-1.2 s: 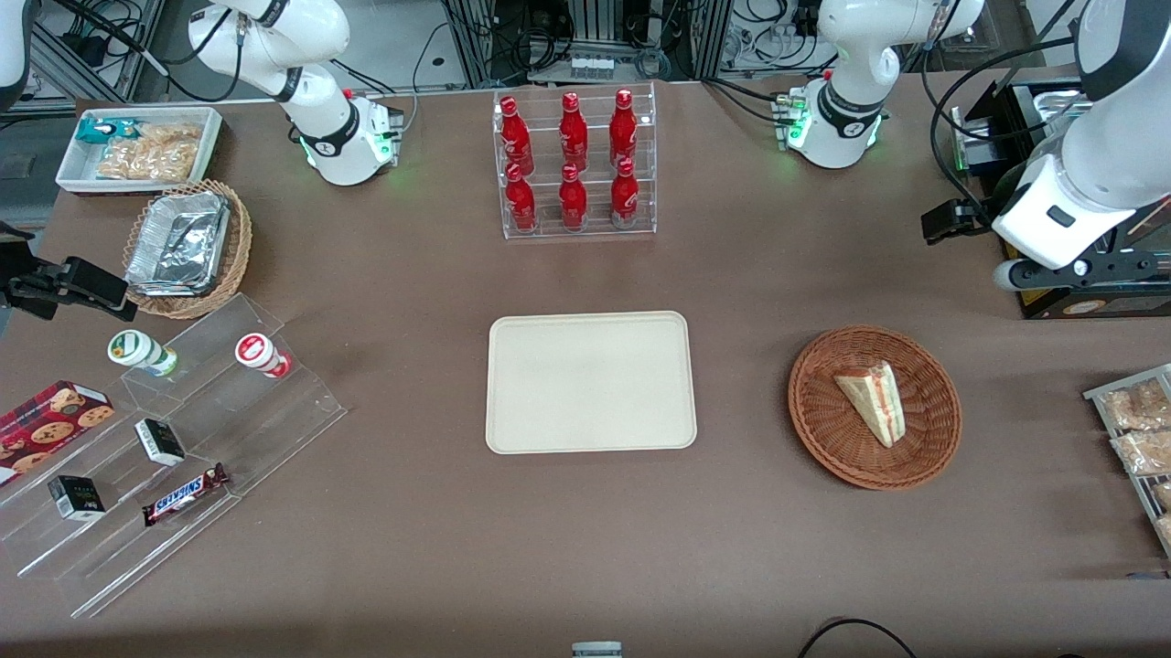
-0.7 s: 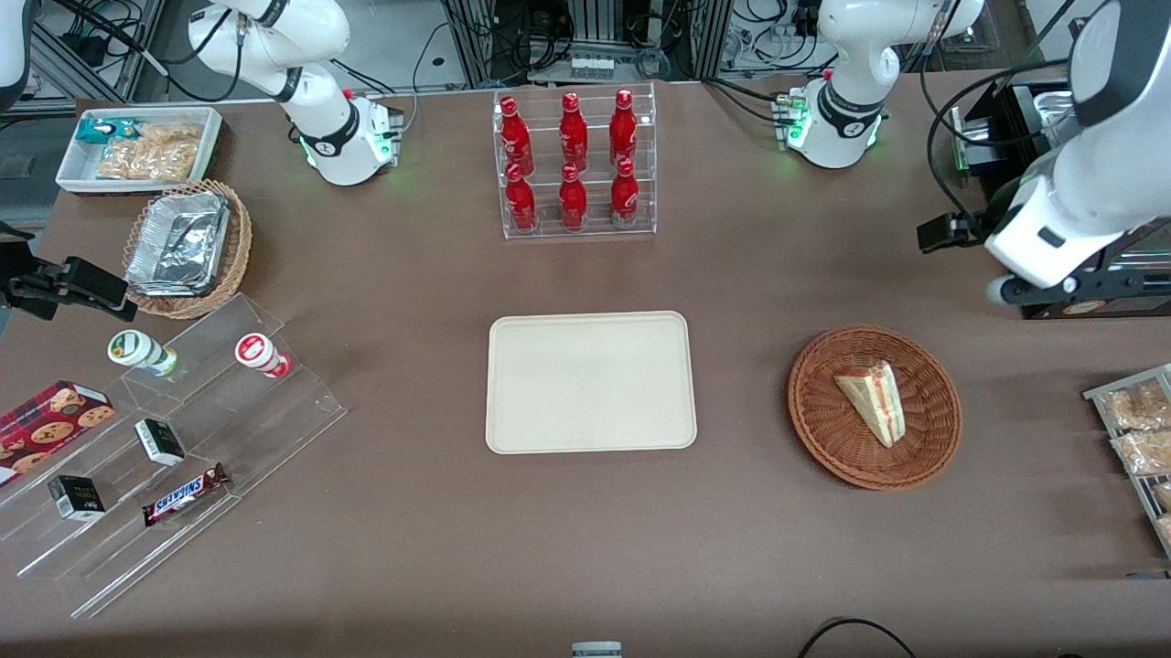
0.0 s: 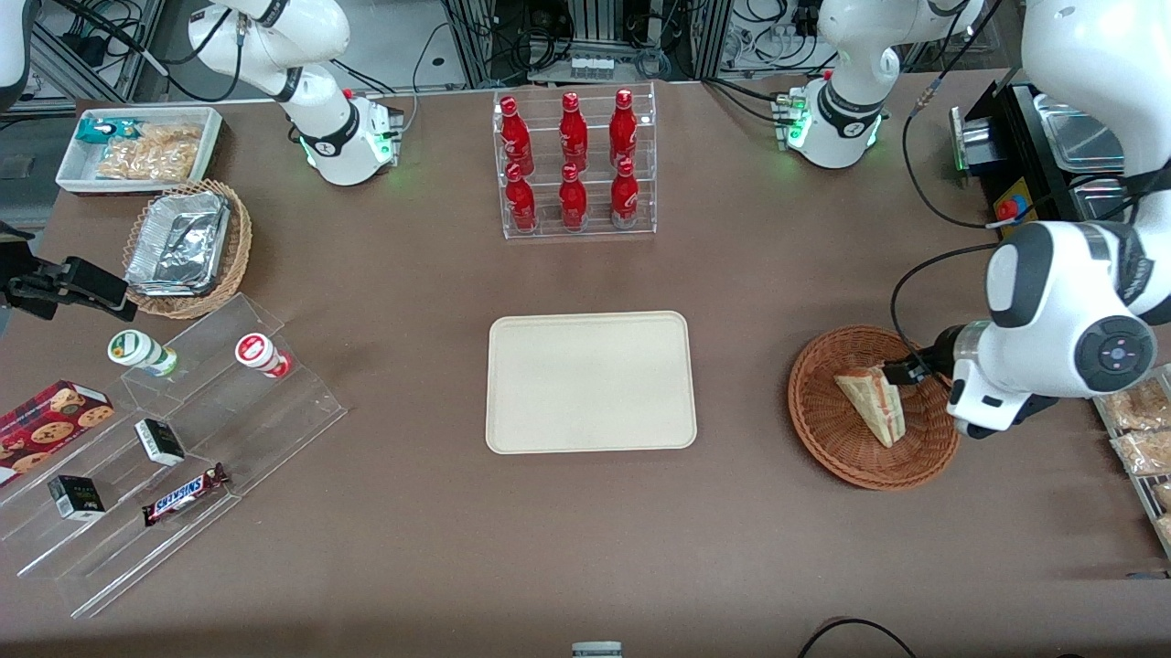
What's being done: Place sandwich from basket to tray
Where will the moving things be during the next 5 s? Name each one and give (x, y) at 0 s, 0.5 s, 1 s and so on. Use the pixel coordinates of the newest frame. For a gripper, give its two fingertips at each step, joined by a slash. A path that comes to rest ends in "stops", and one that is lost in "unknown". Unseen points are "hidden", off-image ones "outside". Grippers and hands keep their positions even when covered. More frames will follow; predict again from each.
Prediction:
wrapped triangular sandwich: (873, 400) (873, 400) (873, 400) (873, 401) (873, 403) (871, 405) (866, 409) (780, 401) (668, 376) (641, 380) (622, 374)
gripper: (891, 364)/(941, 339) (868, 372)/(913, 347) (859, 382)/(901, 357) (862, 388)/(904, 362) (867, 398)/(907, 369) (858, 397)/(896, 369) (859, 395)/(870, 386) (780, 381)/(788, 377) (651, 349)/(658, 345) (628, 356)/(635, 353) (615, 345)/(623, 343)

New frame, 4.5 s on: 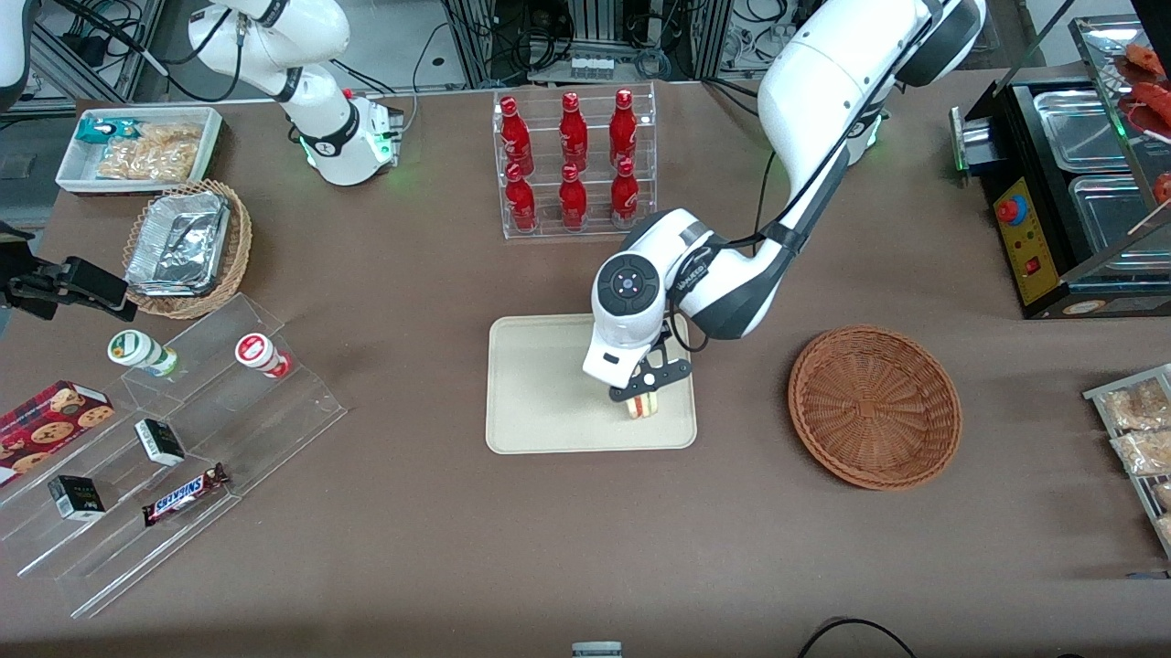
wrapped triangular sandwich: (639, 380) (620, 373) (604, 367) (598, 367) hidden hidden (598, 367) stops
gripper: (627, 356)/(635, 353) (613, 343)/(621, 342) (599, 345)/(607, 344) (586, 353)/(612, 348) (573, 363)/(623, 352) (668, 360)/(725, 344) (803, 328)/(867, 316) (908, 280)/(979, 263) (910, 227)/(984, 212) (942, 223)/(1019, 212) (933, 236)/(1010, 228)

